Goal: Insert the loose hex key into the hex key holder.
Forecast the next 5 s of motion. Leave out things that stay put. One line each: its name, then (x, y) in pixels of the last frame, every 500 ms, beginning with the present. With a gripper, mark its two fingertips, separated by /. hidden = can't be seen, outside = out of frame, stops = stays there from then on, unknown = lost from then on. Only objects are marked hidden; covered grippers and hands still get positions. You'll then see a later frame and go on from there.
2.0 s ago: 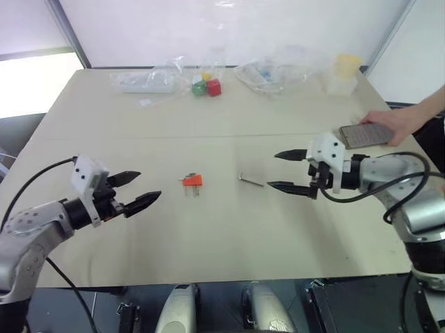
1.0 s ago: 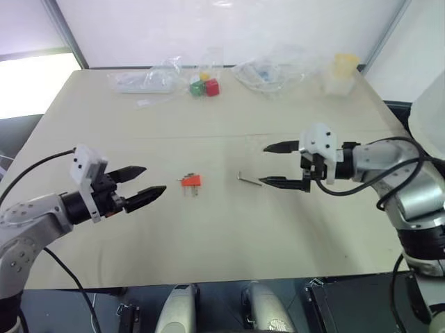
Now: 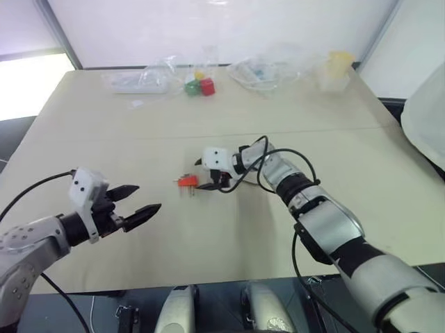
orange hex key holder with keys: (188, 183) (184, 184) (184, 184) (179, 185) (183, 160) (180, 149) (180, 147) (181, 139) (184, 143) (185, 142) (188, 145)
left gripper: (140, 187)/(161, 204) (140, 184)/(162, 201) (139, 185)/(163, 203) (123, 180)/(149, 198) (137, 166)/(161, 183) (163, 144)/(182, 163) (182, 125)/(198, 147) (177, 135)/(197, 157) (180, 133)/(198, 155) (182, 136)/(195, 151) (188, 141)/(191, 145)
right gripper: (195, 164)/(195, 188) (191, 168)/(191, 191) (189, 169)/(188, 192) (184, 177)/(184, 189) (188, 151)/(190, 163) (184, 142)/(188, 153) (185, 141)/(188, 151) (187, 130)/(191, 143) (190, 134)/(194, 146) stops

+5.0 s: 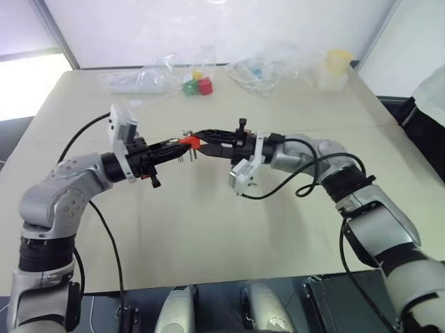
orange hex key holder with keys: (188, 145) (188, 145) (186, 149) (184, 145) (184, 146) (182, 145) (182, 141) (186, 131) (191, 121) (195, 116) (197, 102)
silver L-shaped hex key: (243, 180) (243, 180) (243, 180) (243, 180) (243, 180) (243, 181) (234, 164) (217, 119) (200, 74) (206, 54) (204, 59)
left gripper: (188, 141)/(191, 145) (188, 141)/(193, 145) (185, 146)/(189, 150) (183, 142)/(187, 146) (183, 142)/(188, 146) (182, 143)/(186, 147) (182, 138)/(187, 142) (186, 128)/(191, 132) (190, 118)/(195, 121) (194, 114)/(199, 117) (196, 101)/(202, 104)
right gripper: (193, 134)/(195, 147) (195, 133)/(200, 164) (233, 112)/(226, 146) (234, 151)/(232, 178) (237, 164)/(237, 189) (237, 172)/(237, 188) (230, 162)/(230, 166) (215, 115)/(213, 119) (200, 69)/(196, 71) (204, 47)/(201, 49) (202, 51)/(197, 53)

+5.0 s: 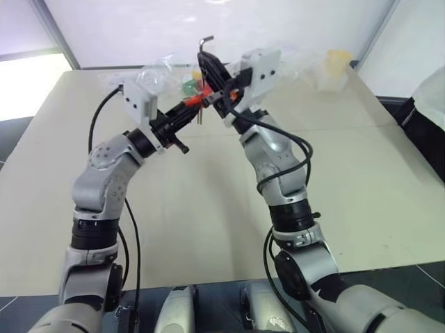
orange hex key holder with keys: (197, 102) (197, 100) (198, 100) (198, 98) (199, 98) (198, 94) (198, 94) (195, 119) (190, 150) (186, 180) (171, 187)
silver L-shaped hex key: (204, 59) (204, 61) (205, 62) (206, 61) (207, 61) (206, 61) (207, 76) (203, 109) (198, 145) (193, 182) (178, 187)
left gripper: (196, 101)/(202, 104) (196, 99)/(201, 103) (196, 99)/(202, 102) (197, 97)/(202, 100) (197, 96)/(203, 100) (197, 93)/(202, 96) (197, 93)/(202, 96) (193, 117)/(198, 119) (188, 147)/(193, 149) (184, 177)/(188, 178) (150, 184)/(163, 181)
right gripper: (202, 51)/(197, 53) (202, 54)/(198, 56) (203, 55)/(199, 57) (205, 54)/(200, 56) (205, 54)/(201, 56) (205, 55)/(201, 56) (211, 56)/(182, 67) (220, 71)/(193, 82) (229, 84)/(203, 95) (237, 96)/(213, 108) (234, 107)/(213, 123)

